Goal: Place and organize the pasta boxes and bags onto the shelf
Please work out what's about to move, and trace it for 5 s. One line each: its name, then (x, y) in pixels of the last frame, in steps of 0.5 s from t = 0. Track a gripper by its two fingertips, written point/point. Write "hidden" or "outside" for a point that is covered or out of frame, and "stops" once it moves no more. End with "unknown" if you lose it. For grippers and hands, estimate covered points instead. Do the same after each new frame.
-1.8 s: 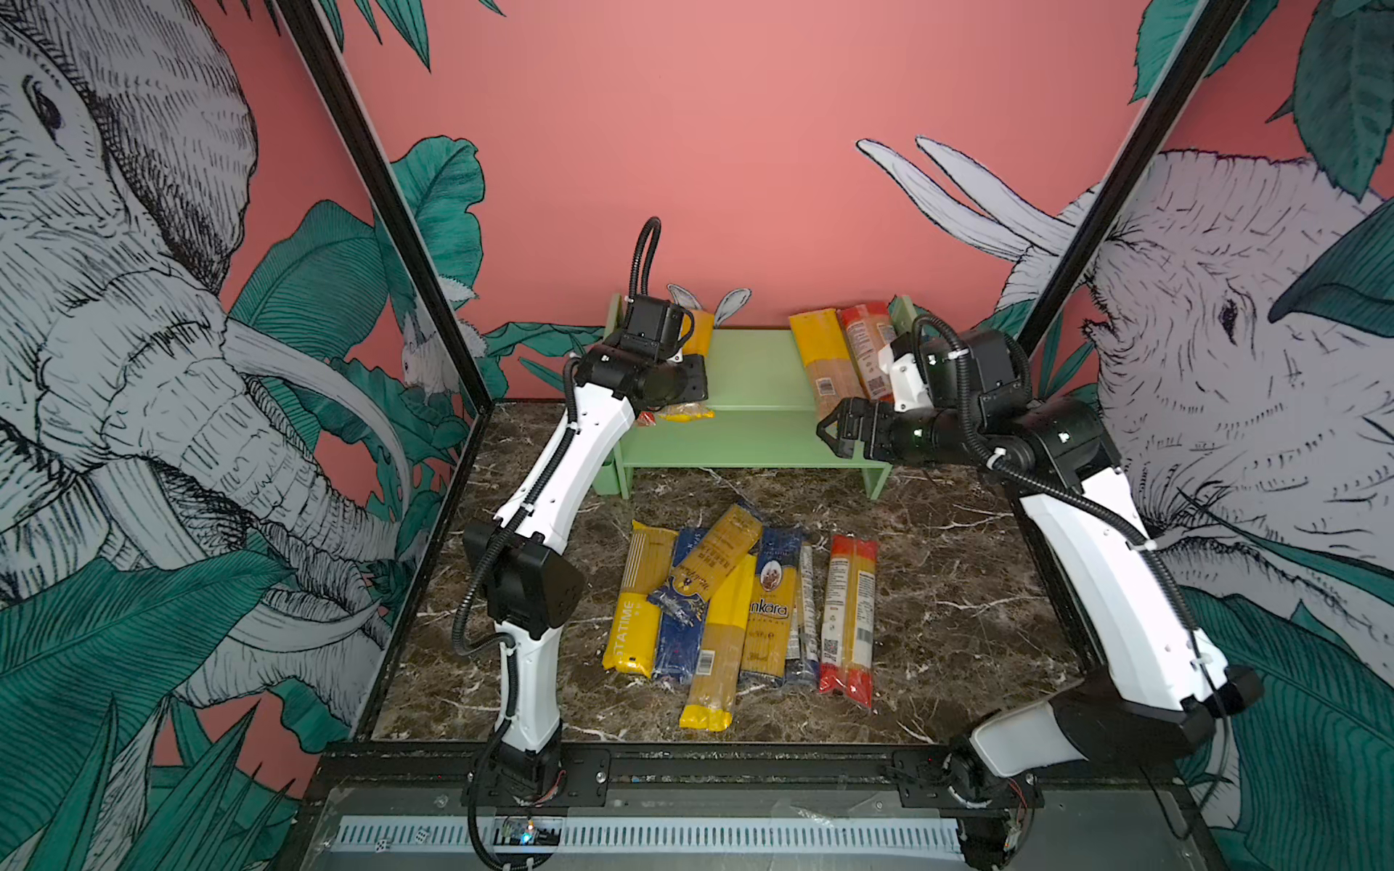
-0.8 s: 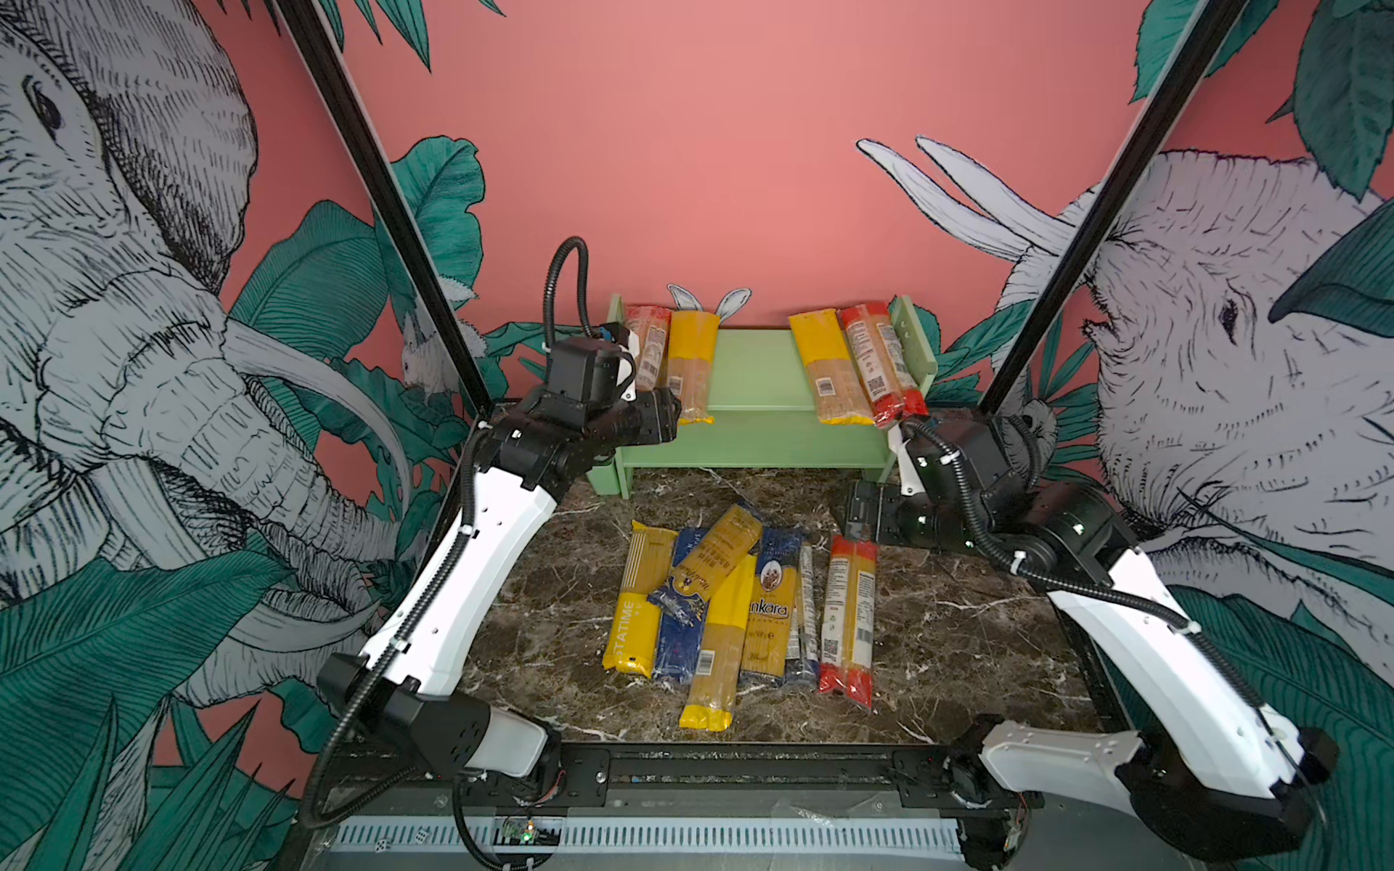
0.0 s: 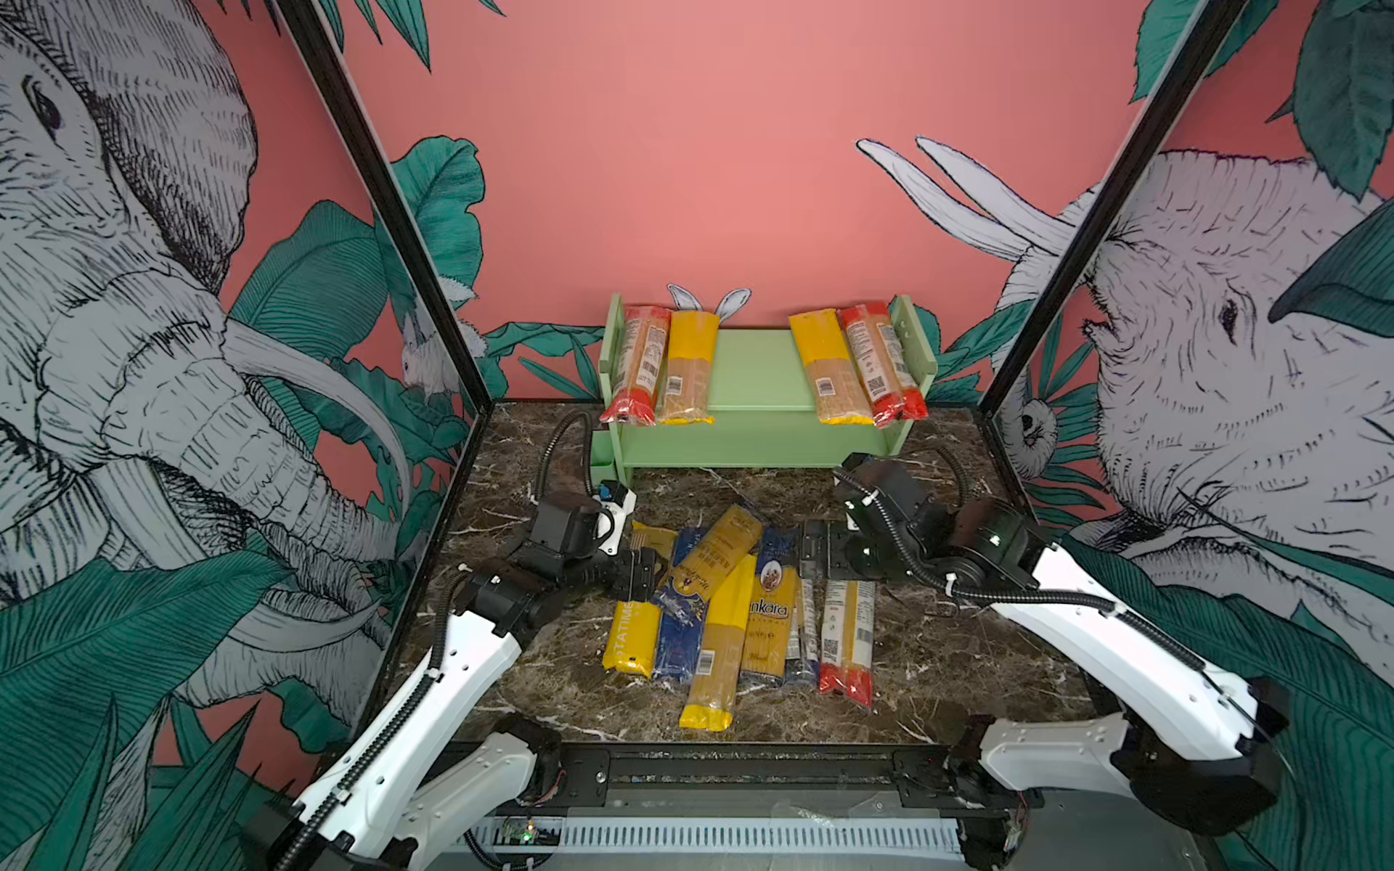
tan pasta bag with navy ends: (708, 560) (708, 560) (708, 560) (708, 560) (708, 560) (708, 560) (703, 551) (697, 564) (696, 560) (710, 507) (747, 392)
left gripper: (656, 553)/(651, 590) (681, 577)/(673, 612) (691, 576)/(682, 612) (702, 581)/(692, 617) (710, 581)/(698, 618) (710, 576)/(698, 608) (700, 565)/(690, 589) (694, 581)/(685, 603) (685, 588)/(677, 611) (689, 551)/(682, 575) (732, 442)/(724, 468)
right gripper: (806, 527)/(804, 575) (812, 529)/(810, 577) (839, 541)/(837, 588) (841, 561)/(844, 603) (843, 575)/(853, 611) (847, 575)/(858, 609) (852, 575)/(863, 609) (854, 580)/(865, 614) (854, 584)/(866, 620) (859, 585)/(872, 623) (869, 566)/(883, 606)

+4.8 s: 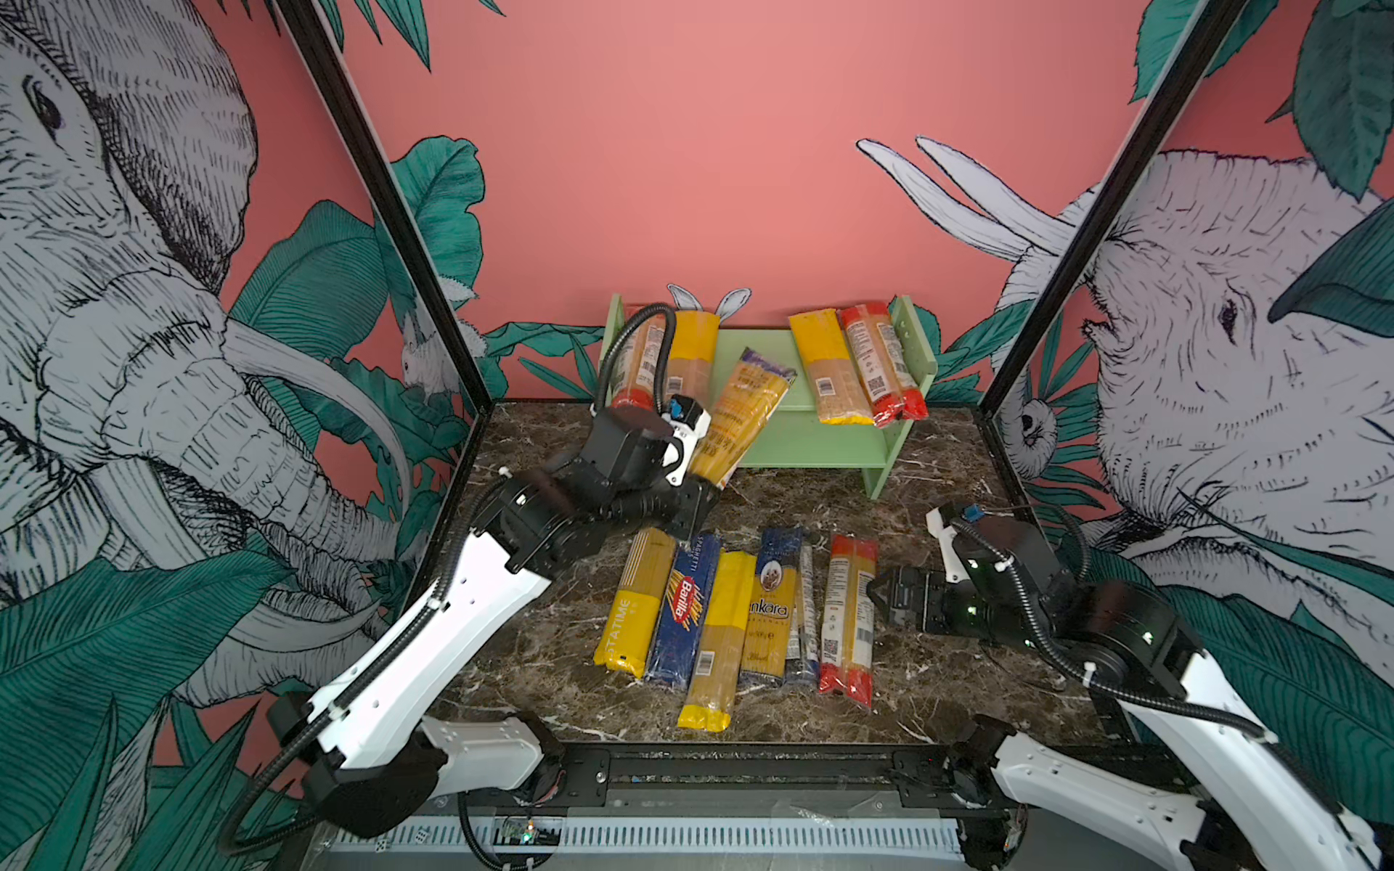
tan pasta bag with navy ends: (734, 429) (767, 338) (730, 329) (737, 331) (738, 338) (738, 346) (740, 358) stops
left gripper: (710, 483)/(701, 510) (764, 379)/(758, 405) (738, 355)/(736, 381) (749, 354)/(747, 380) (749, 358)/(747, 383) (749, 361)/(747, 387) (749, 337)/(747, 377) (735, 341)/(733, 381) (685, 409)/(687, 448) (624, 487)/(624, 524) (584, 540)/(586, 577)
right gripper: (869, 584)/(882, 623) (869, 540)/(884, 581) (854, 492)/(852, 540) (865, 477)/(863, 523) (867, 478)/(865, 525) (871, 481)/(868, 528) (871, 497)/(879, 537) (873, 501)/(882, 540) (841, 542)/(839, 587) (752, 580)/(752, 629) (690, 584)/(690, 629)

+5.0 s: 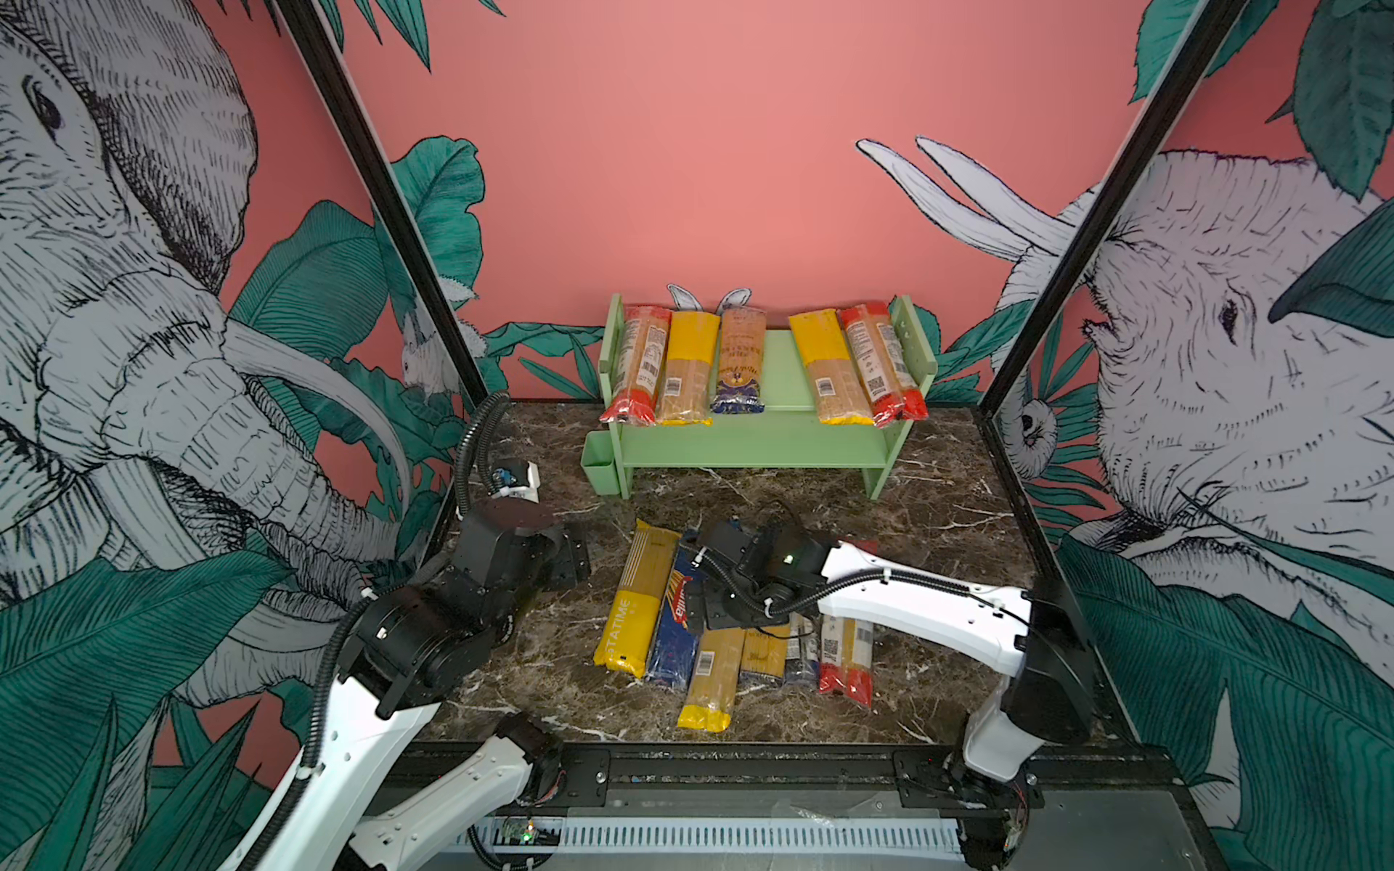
blue Barilla spaghetti bag: (684, 608) (684, 608) (684, 608) (684, 608) (684, 606) (690, 597) (723, 590) (777, 587) (818, 538) (811, 441) (782, 380)
left gripper: (584, 540)/(586, 577) (549, 560)/(553, 608) (530, 577)/(534, 630) (525, 578)/(530, 632) (520, 579)/(524, 634) (520, 576)/(524, 632) (534, 565)/(539, 618) (575, 538)/(579, 586) (636, 490)/(638, 535) (659, 446)/(659, 495) (666, 425)/(665, 474)
right gripper: (690, 584)/(690, 629) (629, 616)/(635, 660) (637, 636)/(643, 675) (639, 635)/(647, 671) (657, 630)/(667, 660) (685, 621)/(689, 646) (724, 618)/(728, 645) (784, 626)/(786, 655) (825, 594)/(828, 623) (815, 497)/(818, 523) (786, 417)/(788, 439)

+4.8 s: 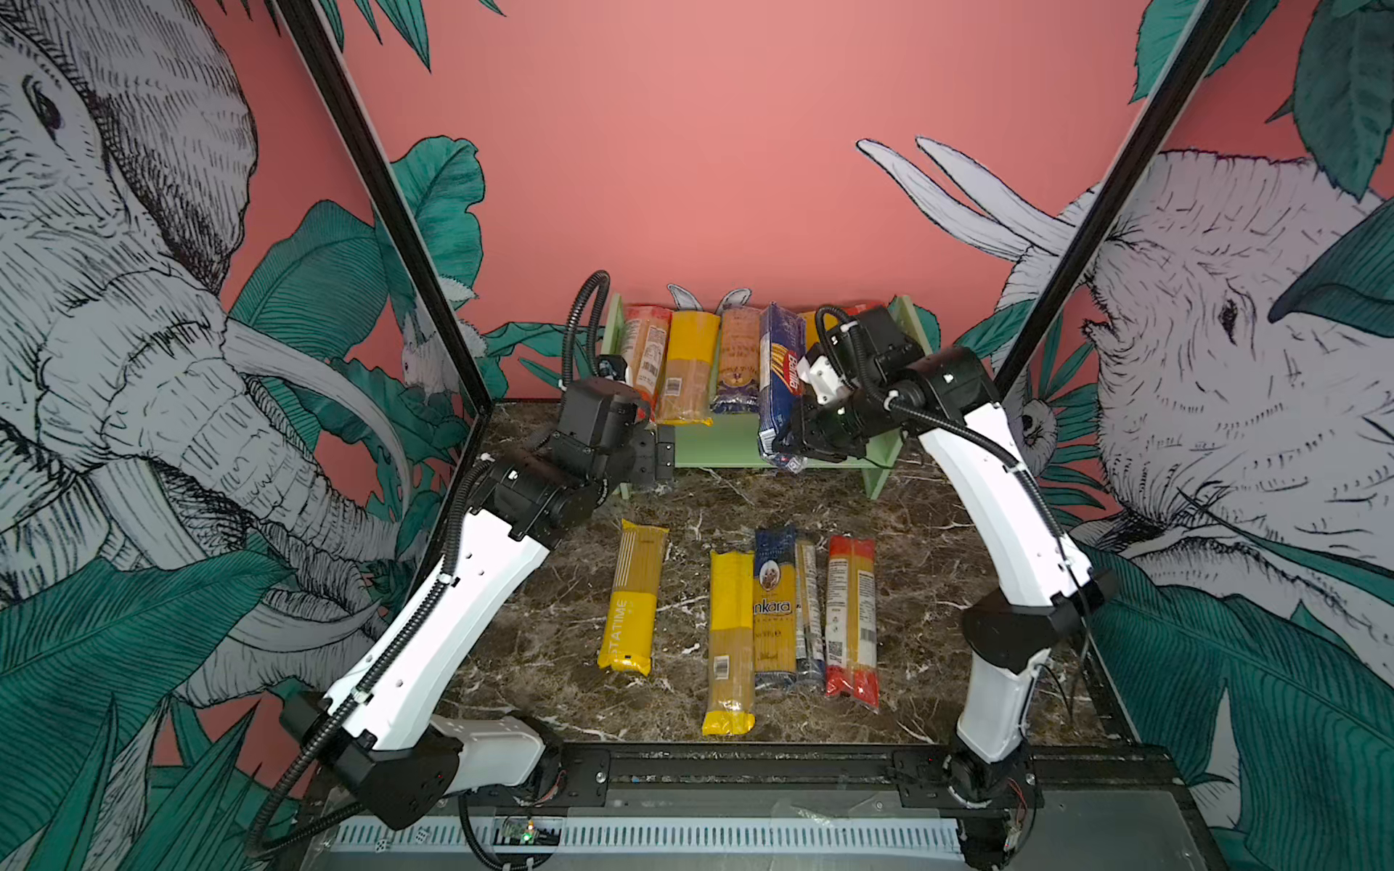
blue Barilla spaghetti bag: (782, 385) (781, 370) (780, 357) (808, 346) (795, 354) stops
left gripper: (671, 429)/(669, 479) (656, 417)/(657, 463) (645, 407)/(647, 451) (645, 405)/(647, 449) (641, 408)/(643, 453) (635, 412)/(637, 458) (624, 428)/(627, 474) (617, 482)/(619, 526) (610, 546)/(610, 588) (606, 585)/(606, 627) (614, 600)/(614, 642)
right gripper: (786, 425)/(788, 446) (786, 403)/(788, 425) (786, 385)/(788, 407) (810, 377)/(812, 398) (797, 379)/(802, 403) (790, 375)/(797, 401) (795, 377)/(805, 405) (806, 437)/(817, 467) (818, 530)/(822, 570) (816, 591)/(820, 637) (815, 623)/(822, 668)

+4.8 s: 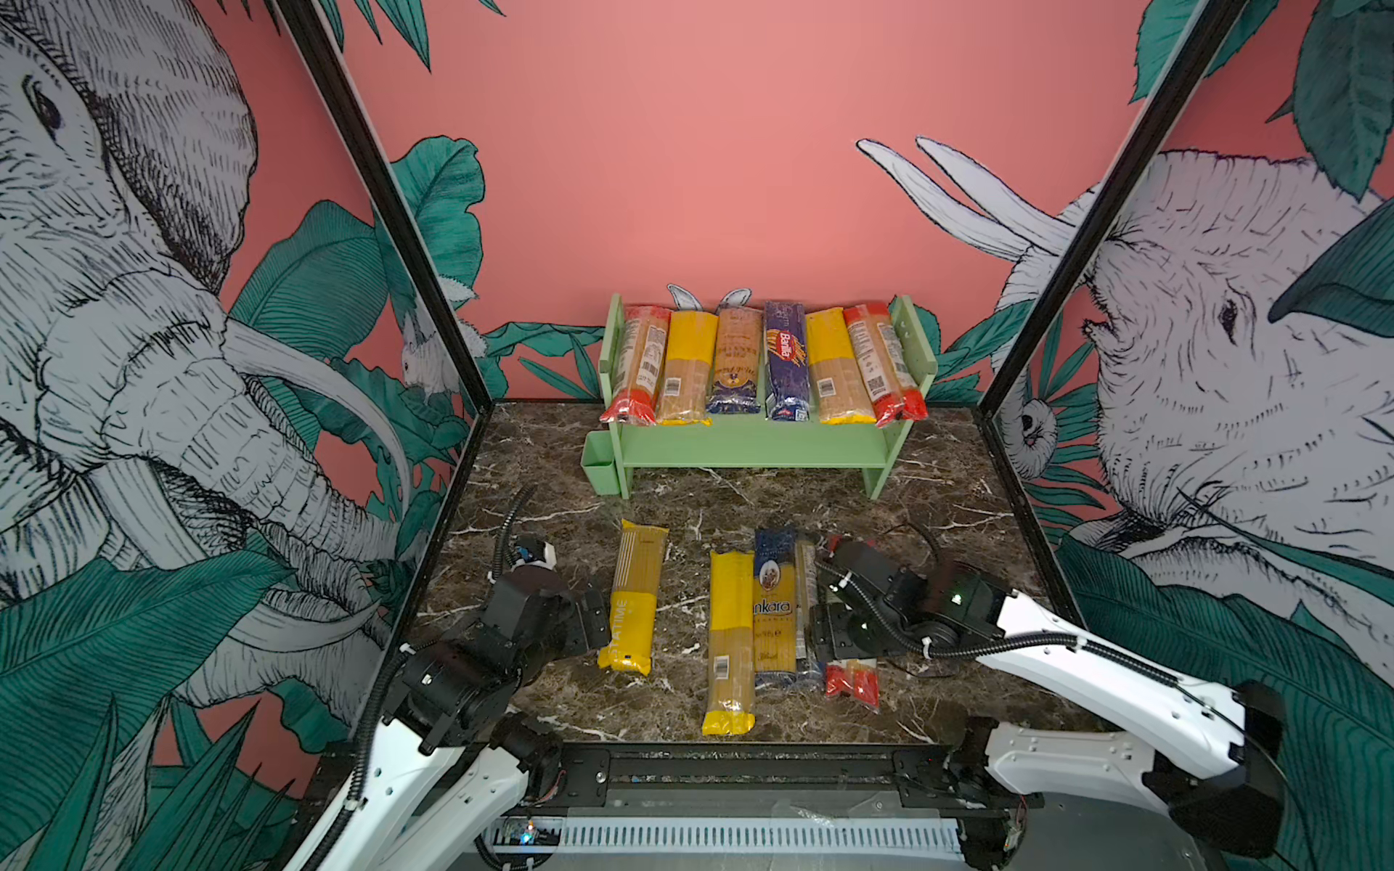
left gripper: (606, 599)/(606, 642) (626, 602)/(627, 642) (651, 613)/(650, 653) (649, 627)/(647, 670) (651, 628)/(648, 671) (666, 624)/(662, 663) (664, 617)/(661, 657) (662, 610)/(660, 651) (669, 606)/(667, 647) (653, 597)/(653, 644) (652, 600)/(651, 647)
right gripper: (810, 612)/(817, 658) (823, 640)/(829, 684) (793, 649)/(802, 690) (724, 670)/(735, 709) (744, 665)/(753, 703) (808, 635)/(814, 672) (804, 645)/(812, 680) (800, 655)/(810, 688) (803, 654)/(814, 686) (834, 651)/(841, 677) (848, 641)/(854, 667)

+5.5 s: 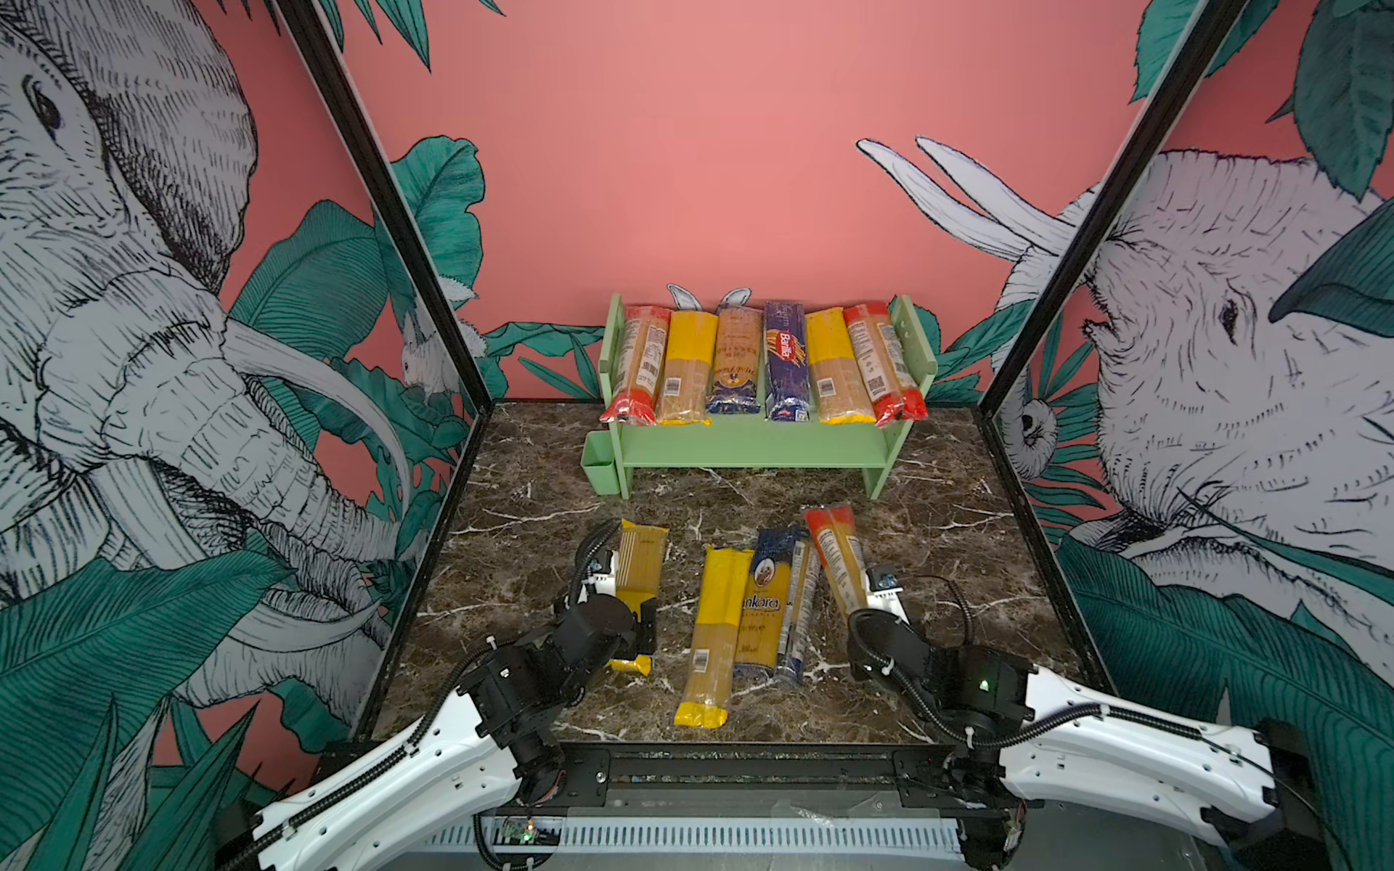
red spaghetti bag: (850, 586) (842, 532) (834, 478) (828, 433) stops
left gripper: (654, 603)/(651, 649) (675, 590)/(671, 635) (697, 577)/(690, 621) (717, 566)/(709, 610) (727, 565)/(719, 609) (724, 563)/(718, 608) (718, 563)/(711, 609) (706, 569)/(697, 618) (674, 593)/(665, 644) (633, 615)/(627, 667) (630, 621)/(623, 673)
right gripper: (858, 629)/(863, 655) (848, 570)/(851, 596) (838, 511)/(839, 537) (830, 461)/(830, 487) (831, 452)/(832, 480) (834, 451)/(836, 484) (834, 450)/(837, 485) (841, 458)/(843, 495) (831, 545)/(832, 586) (746, 636)/(753, 677) (717, 649)/(728, 688)

